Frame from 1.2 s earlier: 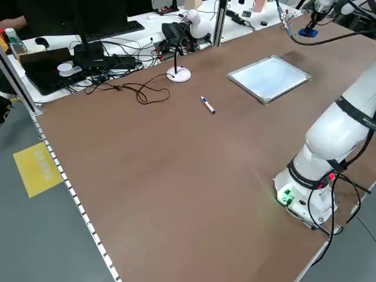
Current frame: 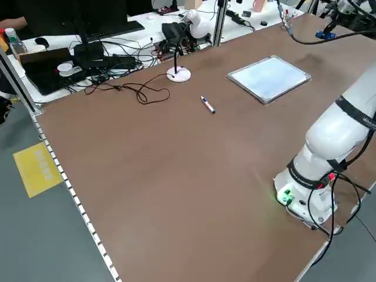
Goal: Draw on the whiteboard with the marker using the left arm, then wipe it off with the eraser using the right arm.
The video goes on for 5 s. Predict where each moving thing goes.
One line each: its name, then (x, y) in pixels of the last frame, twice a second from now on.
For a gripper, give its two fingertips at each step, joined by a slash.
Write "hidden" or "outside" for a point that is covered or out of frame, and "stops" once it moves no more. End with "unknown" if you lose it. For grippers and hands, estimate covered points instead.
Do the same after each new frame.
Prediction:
blue eraser: (325, 36) (326, 43) (326, 47) stops
black robot gripper: (324, 35)/(327, 33) (324, 43)/(328, 40) (325, 47)/(328, 45) (324, 48)/(328, 46) (324, 49)/(327, 47) (324, 43)/(330, 40) (324, 36)/(332, 34) (325, 30)/(334, 27) (323, 25)/(333, 22) (322, 20)/(332, 18) (321, 18)/(332, 16)

